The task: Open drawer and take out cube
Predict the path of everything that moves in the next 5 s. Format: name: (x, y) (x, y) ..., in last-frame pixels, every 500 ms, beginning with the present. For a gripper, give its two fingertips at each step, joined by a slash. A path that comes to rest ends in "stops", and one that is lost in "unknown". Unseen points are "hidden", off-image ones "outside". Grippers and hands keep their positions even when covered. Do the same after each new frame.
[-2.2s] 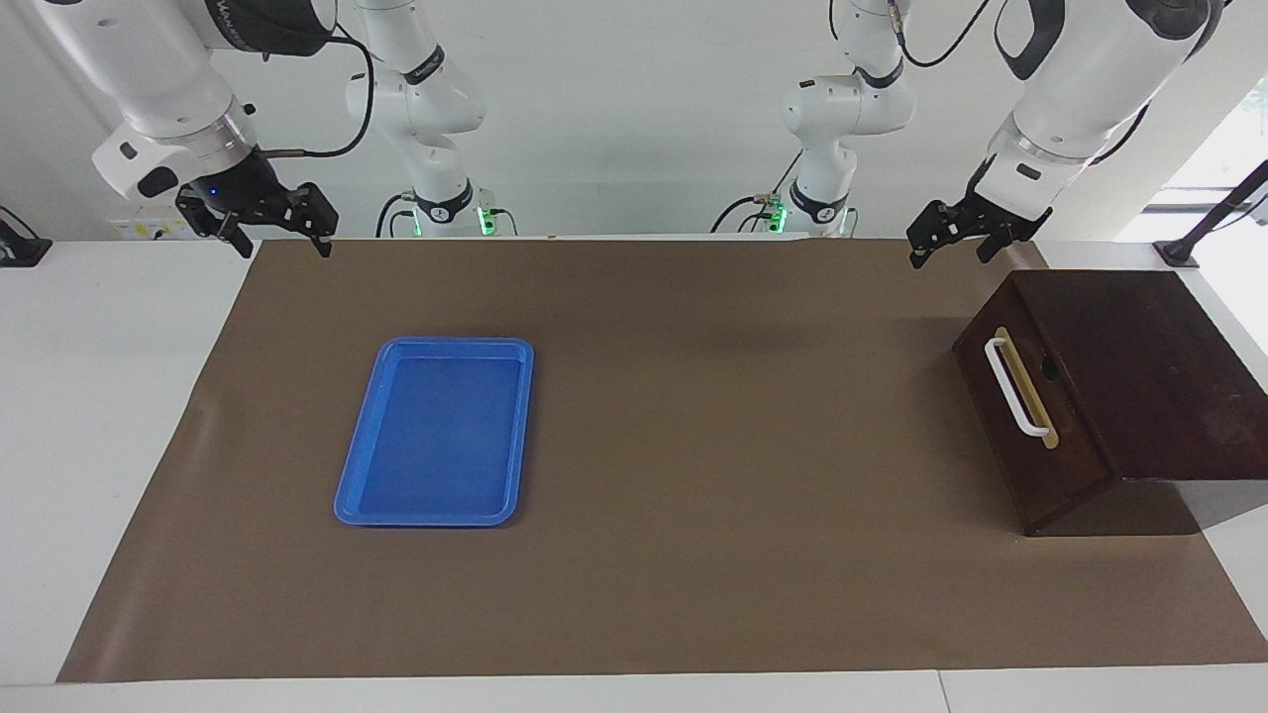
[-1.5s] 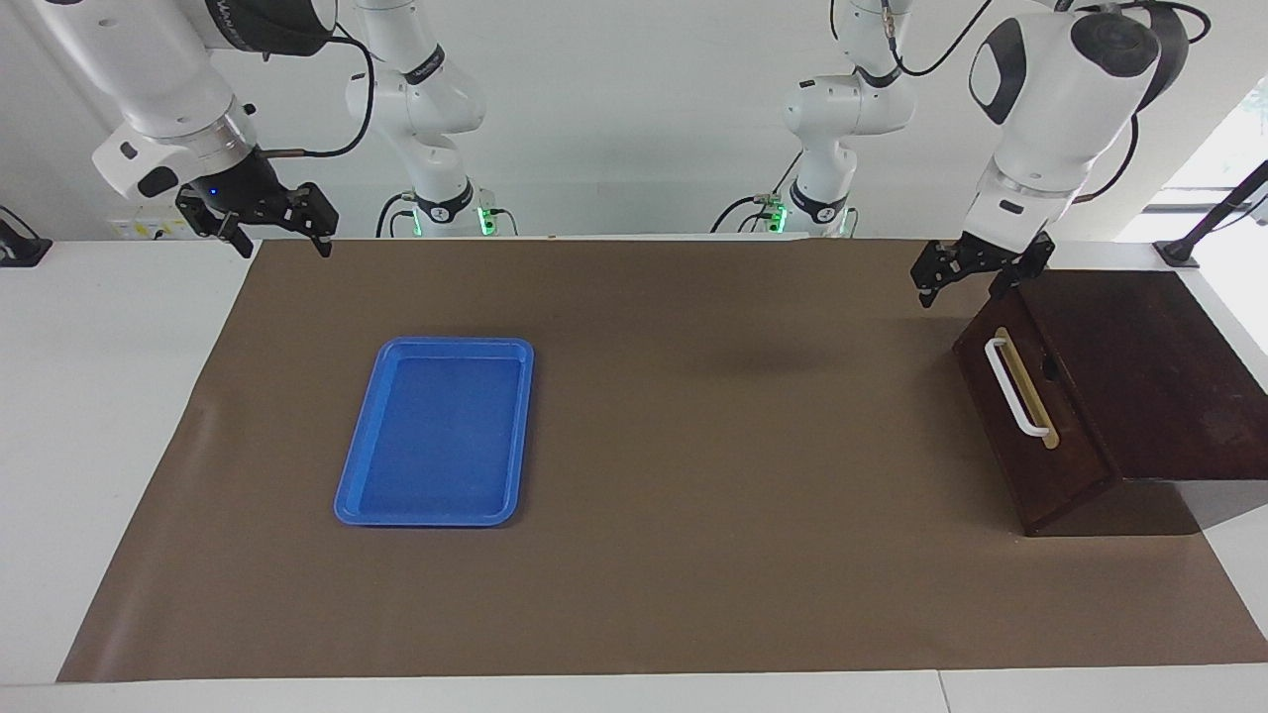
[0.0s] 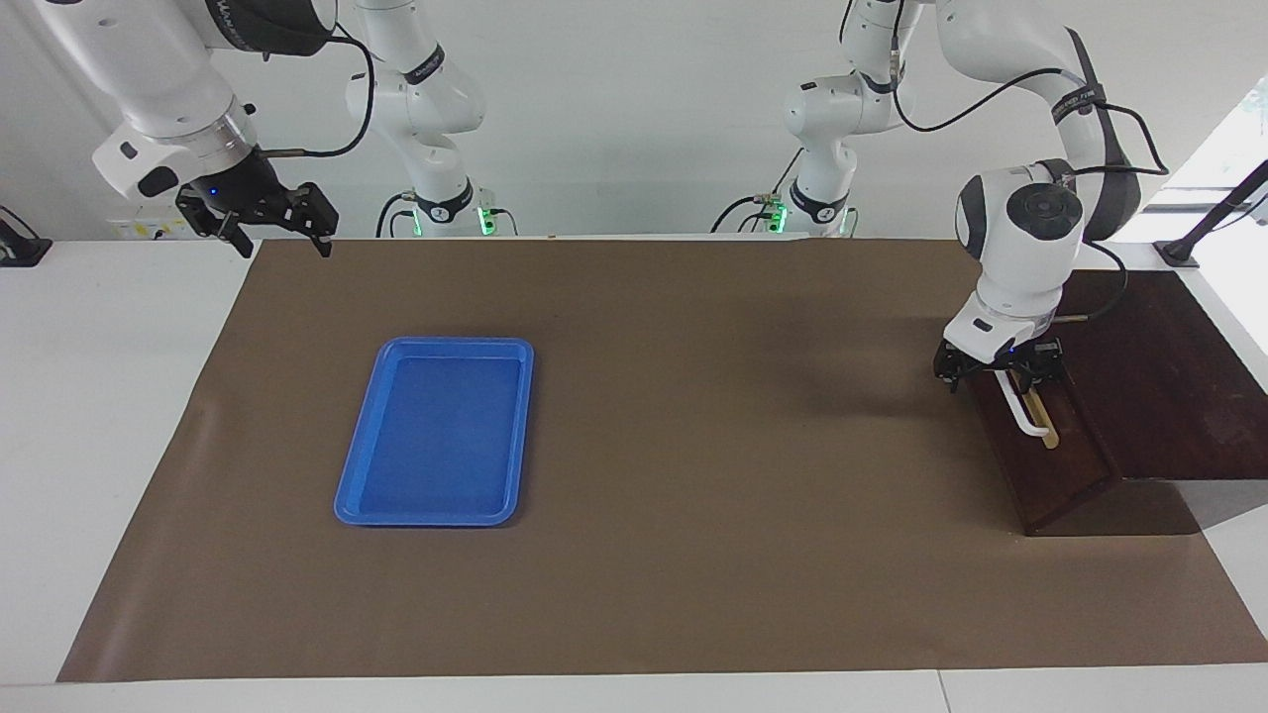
wooden drawer with white handle: (1113, 392) (1108, 392) (1035, 392) (995, 392) stops
yellow cube: hidden hidden (1023, 382) (971, 382) (971, 382) (975, 387) (968, 382) (875, 359) (715, 338) (637, 331) (587, 328)
robot's left gripper: (954, 389)/(1020, 389) (948, 395)/(1012, 395) (836, 397)/(896, 396) (844, 382)/(906, 375) (978, 385)/(1028, 361) (953, 402)/(993, 374) (966, 401)/(988, 384) (896, 373)/(912, 350) (697, 357)/(700, 331) (590, 344)/(588, 322) (593, 347)/(590, 324)
robot's right gripper: (250, 252)/(323, 251) (250, 252)/(323, 251) (251, 252)/(324, 251) (251, 252)/(324, 251) (248, 252)/(321, 251) (248, 252)/(321, 251) (249, 252)/(322, 251) (311, 247)/(369, 257) (435, 261)/(467, 290) (530, 300)/(552, 339) (551, 315)/(565, 356)

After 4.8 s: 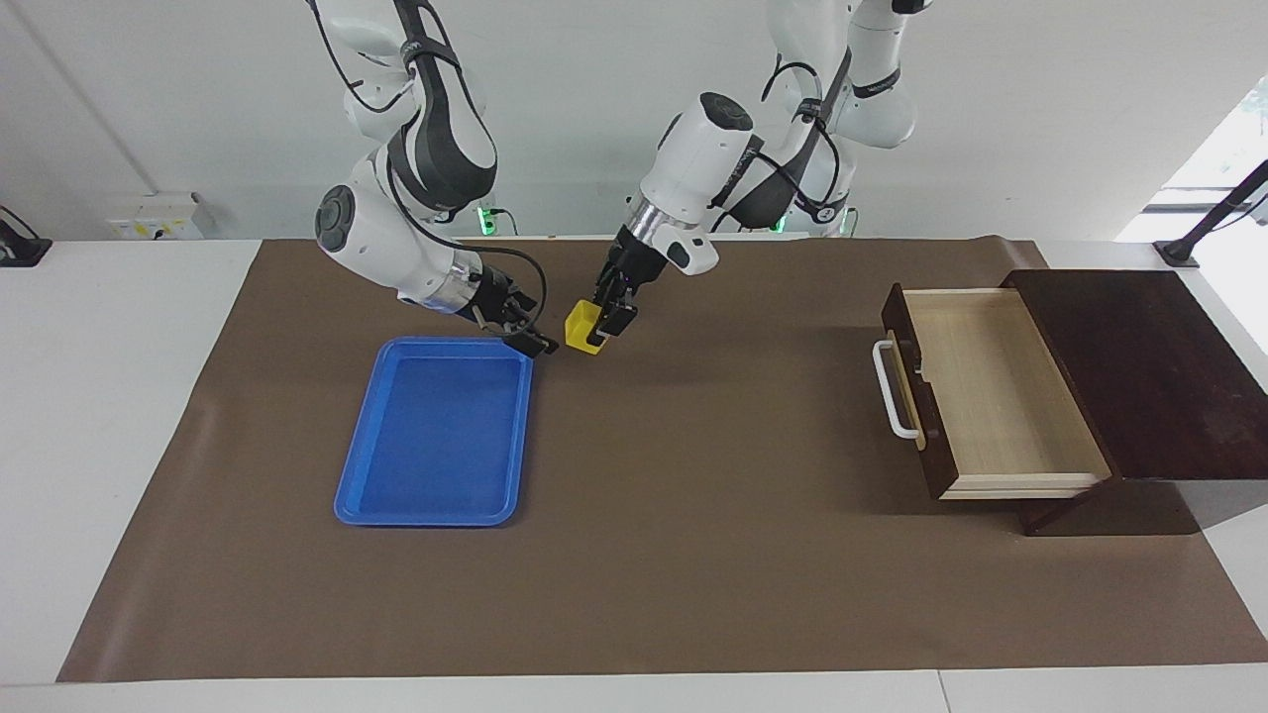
wooden drawer with white handle: (995, 392) (995, 392) (995, 392) (995, 392) (995, 392) (995, 392) (995, 392) (997, 392) (1006, 392) (1047, 392) (1069, 392)
yellow cube: (586, 327) (589, 329) (591, 331) (592, 331) (592, 331) (592, 331) (542, 351) (491, 395) (476, 448) stops
robot's left gripper: (591, 346)/(589, 324) (595, 347)/(591, 325) (597, 349)/(594, 327) (598, 349)/(594, 326) (600, 350)/(595, 327) (603, 352)/(597, 324) (730, 394)/(720, 350) (874, 420)/(875, 374) (946, 421)/(965, 381) (996, 415)/(1035, 379) (1039, 403)/(1104, 375)
robot's right gripper: (534, 311)/(553, 351) (575, 314)/(587, 356) (584, 316)/(595, 357) (590, 329)/(597, 357) (592, 331)/(597, 356) (590, 332)/(595, 357) (556, 348)/(557, 374) (459, 396)/(454, 427) (481, 444)/(480, 475) stops

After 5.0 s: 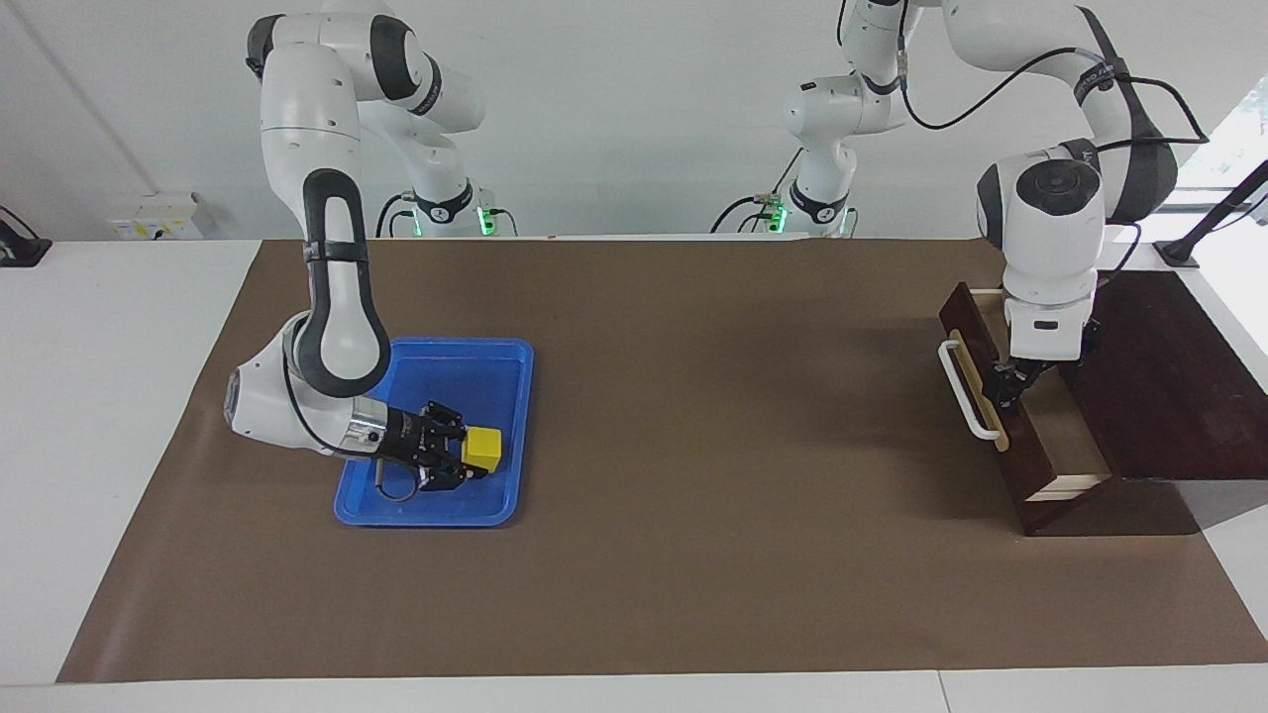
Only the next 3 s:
wooden drawer with white handle: (1066, 392) (1097, 392) (1115, 392) stops
robot's left gripper: (1034, 404)/(1098, 376) (1080, 400)/(1153, 380) (1055, 396)/(1123, 378) (982, 336)/(1042, 323) (919, 279)/(979, 267) (922, 294)/(979, 281) (925, 292)/(982, 278)
robot's right gripper: (483, 444)/(485, 472) (476, 434)/(480, 481) (461, 419)/(466, 468) (381, 347)/(413, 378) (294, 304)/(363, 300) (283, 269)/(353, 263) (262, 267)/(335, 265)

